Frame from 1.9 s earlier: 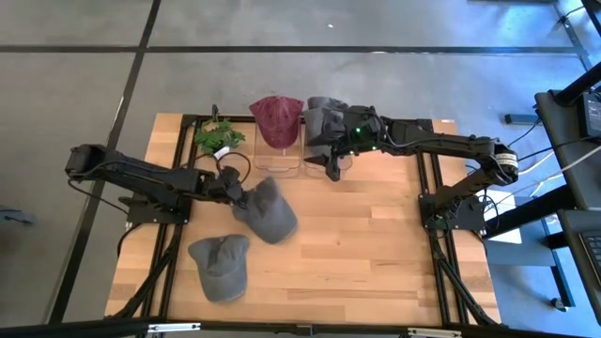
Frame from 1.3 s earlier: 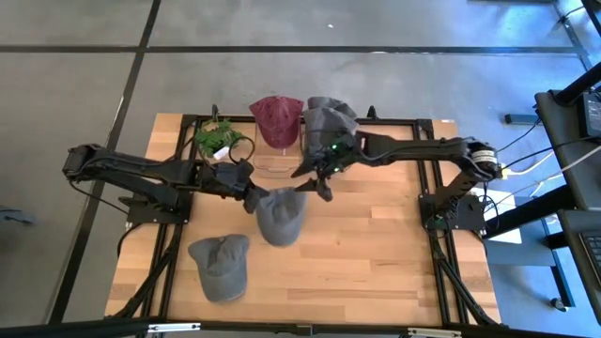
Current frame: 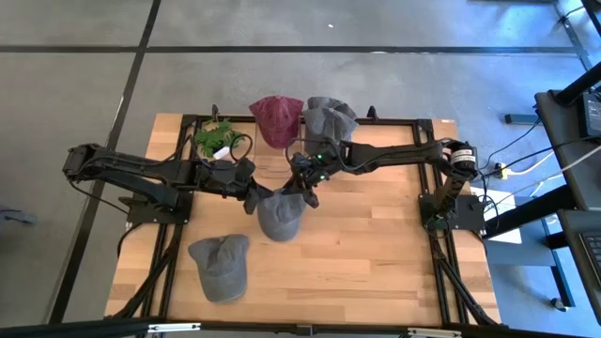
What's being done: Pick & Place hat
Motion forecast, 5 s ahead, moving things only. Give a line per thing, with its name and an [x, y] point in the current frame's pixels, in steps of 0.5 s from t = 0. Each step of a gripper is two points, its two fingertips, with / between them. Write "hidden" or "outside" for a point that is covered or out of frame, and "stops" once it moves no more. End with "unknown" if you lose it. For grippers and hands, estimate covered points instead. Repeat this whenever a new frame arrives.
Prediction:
gray baseball cap: [280, 213] [289, 166] [328, 133] [325, 140] stops
robot's left gripper: [273, 193]/[273, 194] [253, 173]/[255, 178] [248, 180]/[248, 184] [239, 193]/[241, 197] [217, 214]/[219, 216] [210, 232]/[211, 232] [209, 232]/[212, 235] [208, 234]/[215, 241] [211, 239]/[217, 247] [214, 248]/[218, 254] [218, 246]/[218, 246]
robot's right gripper: [282, 193]/[282, 192] [294, 159]/[294, 157] [323, 123]/[323, 121] [322, 134]/[323, 131] [325, 129]/[328, 123] [328, 119]/[335, 109] [316, 131]/[322, 122] [314, 133]/[320, 124] [311, 136]/[317, 127] [311, 136]/[317, 127] [309, 141]/[314, 131]

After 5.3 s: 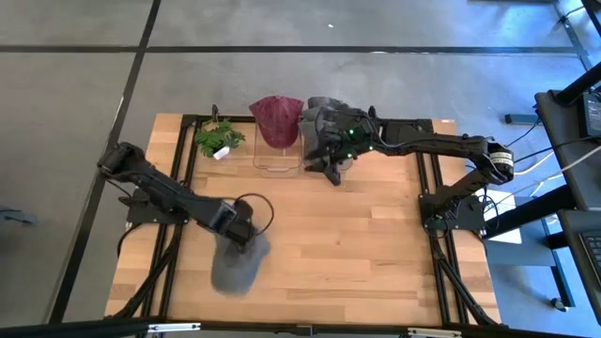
gray baseball cap: [238, 261] [263, 243] [288, 225] [295, 219] [299, 213] [306, 175] [323, 139] [325, 145] [327, 150] stops
robot's left gripper: [238, 231]/[238, 231] [272, 209]/[272, 209] [286, 208]/[286, 208] [290, 204]/[290, 204] [291, 201]/[292, 202] [270, 169]/[273, 177] [256, 146]/[261, 154] [257, 144]/[263, 151] [254, 149]/[259, 156] [228, 149]/[231, 155] [215, 154]/[217, 160]
robot's right gripper: [305, 169]/[305, 159] [299, 189]/[300, 180] [292, 203]/[291, 194] [295, 209]/[294, 202] [295, 204]/[295, 203] [306, 167]/[306, 166] [328, 128]/[328, 127] [332, 141]/[332, 139] [329, 143]/[330, 138] [337, 142]/[341, 129] [360, 178]/[360, 165]

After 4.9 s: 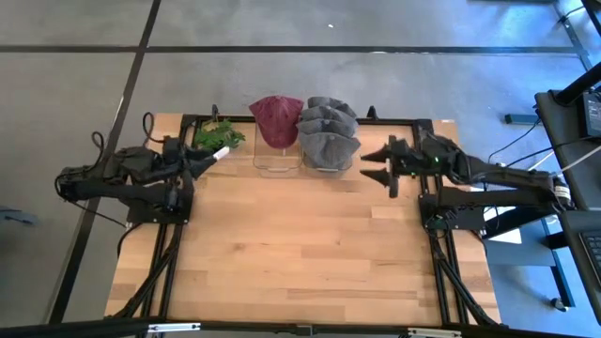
robot's left gripper: [215, 152]/[217, 159] [225, 163]/[226, 169] [233, 170]/[233, 176] [237, 174]/[237, 181] stops
robot's right gripper: [358, 171]/[359, 158] [366, 186]/[364, 175] [371, 189]/[368, 177] [369, 189]/[368, 177] [373, 184]/[373, 172] [377, 188]/[376, 175] stops

